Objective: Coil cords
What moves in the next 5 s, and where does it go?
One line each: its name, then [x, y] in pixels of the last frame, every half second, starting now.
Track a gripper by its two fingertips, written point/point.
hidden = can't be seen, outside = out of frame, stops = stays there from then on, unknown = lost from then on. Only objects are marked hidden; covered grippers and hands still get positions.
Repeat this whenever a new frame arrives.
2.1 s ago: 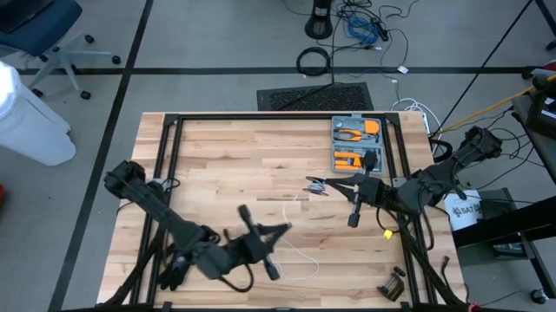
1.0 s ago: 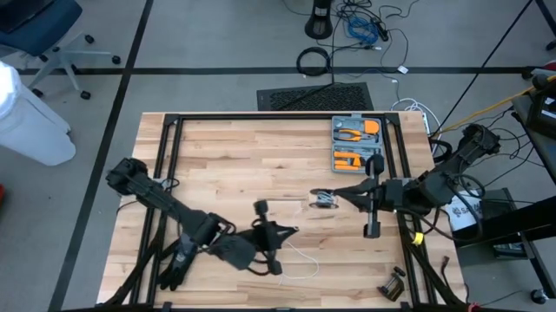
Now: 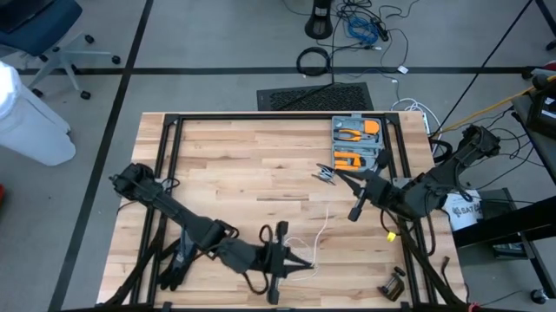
black spool: [326, 174] [326, 187] [328, 196] stops
white cord: [308, 244] [298, 244] [291, 245] [296, 249] [304, 248] stops
robot's left gripper: [312, 268]/[312, 268] [290, 242]/[290, 242] [275, 221]/[275, 223] [281, 222]/[283, 232] [289, 234]/[290, 244] [300, 229]/[302, 239] [321, 224]/[324, 234] [332, 230]/[336, 245] [336, 226]/[340, 241] stops
robot's right gripper: [335, 170]/[335, 170] [329, 193]/[329, 193] [336, 191]/[336, 191] [341, 185]/[341, 185] stops

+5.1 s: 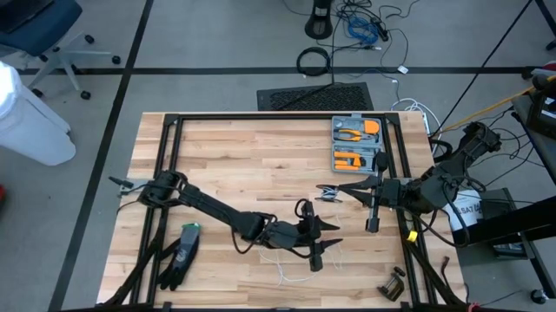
black spool: [328, 193] [328, 194] [328, 194] [328, 194] [328, 194] [328, 194] [330, 202] [335, 219] [334, 224] [334, 216] [333, 208]
white cord: [308, 248] [307, 248] [306, 248] [304, 247] [302, 246] [297, 245] [293, 247] [293, 251] stops
robot's left gripper: [339, 230]/[341, 241] [340, 232]/[341, 239] [342, 236]/[342, 236] [344, 248]/[344, 248] [327, 250]/[327, 250] [298, 234]/[298, 234] [289, 222]/[289, 222] [289, 230]/[291, 239] [290, 232]/[291, 243] [309, 226]/[311, 236] [320, 221]/[323, 230]
robot's right gripper: [339, 187]/[339, 187] [339, 187]/[339, 187] [337, 187]/[337, 187] [337, 187]/[337, 187] [336, 188]/[336, 188] [337, 188]/[337, 188] [339, 192]/[339, 192] [345, 212]/[345, 212] [342, 221]/[342, 221] [343, 202]/[343, 202] [343, 202]/[343, 202]

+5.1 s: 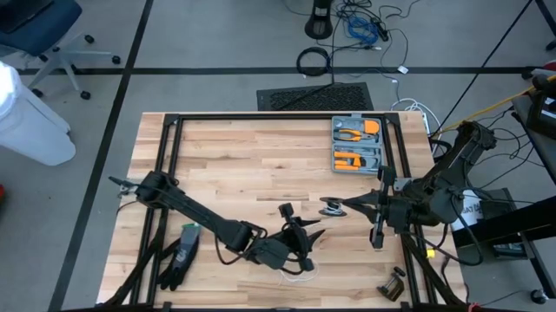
black spool: [333, 206] [332, 205] [332, 205] [332, 205] [332, 205] [332, 205] [323, 195] [319, 193] [325, 209] [333, 223] [349, 232]
robot's left gripper: [321, 220]/[324, 229] [323, 221]/[326, 231] [325, 221]/[327, 230] [324, 224]/[327, 233] [323, 227]/[324, 234] [323, 230]/[324, 231] [332, 224]/[332, 225] [328, 243]/[328, 244] [279, 218]/[280, 218] [298, 247]/[299, 248] [303, 249]/[303, 253]
robot's right gripper: [343, 202]/[343, 202] [342, 200]/[342, 200] [342, 201]/[342, 201] [342, 201]/[342, 201] [342, 201]/[342, 201] [342, 201]/[342, 201] [335, 188]/[335, 188] [324, 184]/[324, 184] [325, 193]/[325, 193] [343, 214]/[343, 214] [362, 221]/[362, 221]

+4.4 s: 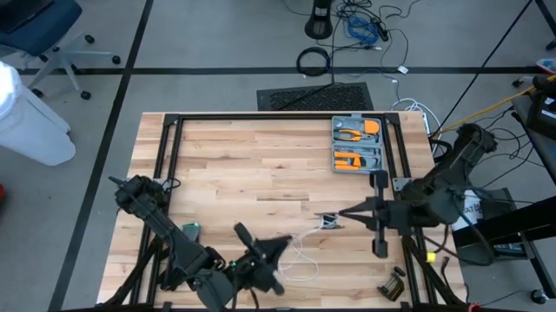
black spool: [329, 221] [346, 230] [355, 222] [348, 190] [334, 177] [328, 181] [327, 182] [327, 183] [326, 182] [322, 190] [321, 214]
robot's left gripper: [292, 236]/[293, 236] [303, 250]/[304, 251] [300, 264]/[299, 274] [302, 223]/[306, 233] [312, 196]/[317, 205] [321, 198]/[326, 207] [321, 188]/[327, 197] [324, 195]/[325, 195] [330, 219]/[330, 219] [286, 204]/[286, 204] [281, 206]/[281, 206]
robot's right gripper: [340, 213]/[340, 213] [359, 218]/[359, 218] [367, 224]/[367, 224] [364, 179]/[364, 179] [343, 173]/[343, 173] [337, 179]/[337, 179] [336, 180]/[336, 180] [336, 181]/[336, 180] [335, 179]/[335, 179] [332, 183]/[332, 183] [332, 212]/[332, 212]

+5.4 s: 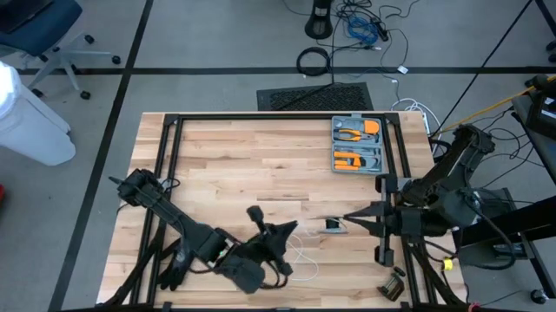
black spool: [332, 224] [314, 190] [313, 188] [318, 194] [333, 203] [337, 190] [326, 161] [315, 158] [313, 179] [319, 196] [321, 191]
white cord: [294, 251] [294, 249] [292, 247] [287, 247] [289, 245] [290, 245] [294, 245] [297, 245] [289, 246] [285, 244] [287, 249]
robot's left gripper: [297, 221]/[297, 222] [314, 220]/[314, 220] [302, 225]/[302, 225] [267, 202]/[267, 202] [265, 205]/[266, 205] [278, 210]/[278, 210] [304, 219]/[304, 219] [321, 251]/[321, 251] [288, 221]/[288, 221] [265, 200]/[265, 200] [265, 210]/[269, 218]
robot's right gripper: [344, 216]/[344, 216] [324, 186]/[324, 186] [322, 184]/[322, 184] [325, 191]/[325, 191] [347, 201]/[347, 201] [350, 185]/[350, 185] [337, 154]/[337, 154] [324, 155]/[324, 155] [319, 175]/[319, 175] [326, 189]/[326, 189] [338, 183]/[338, 183]

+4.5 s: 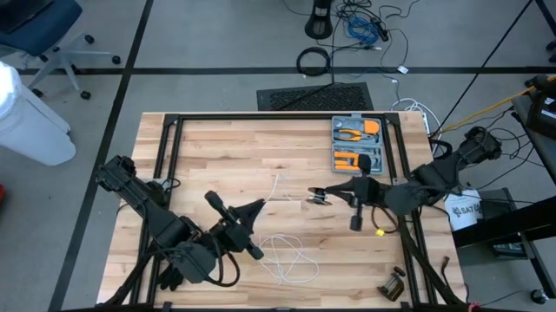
black spool: [319, 196] [321, 191] [323, 186] [318, 189] [311, 195] [311, 196] [310, 197] [308, 198] [306, 204] [306, 209] [306, 211]
robot's left gripper: [265, 200]/[265, 200] [265, 210]/[269, 218] [268, 203]/[272, 212] [273, 198]/[277, 207] [299, 202]/[300, 211] [302, 198]/[303, 207] [303, 202]/[304, 206] [303, 204]/[303, 204] [300, 211]/[300, 211] [299, 215]/[299, 215] [300, 218]/[300, 218]
robot's right gripper: [326, 189]/[326, 189] [338, 183]/[338, 183] [332, 182]/[332, 182] [321, 186]/[321, 186] [316, 194]/[316, 194] [315, 197]/[315, 197] [315, 196]/[315, 196] [314, 199]/[314, 199] [318, 206]/[319, 199] [318, 211]/[319, 203] [313, 206]/[313, 203]

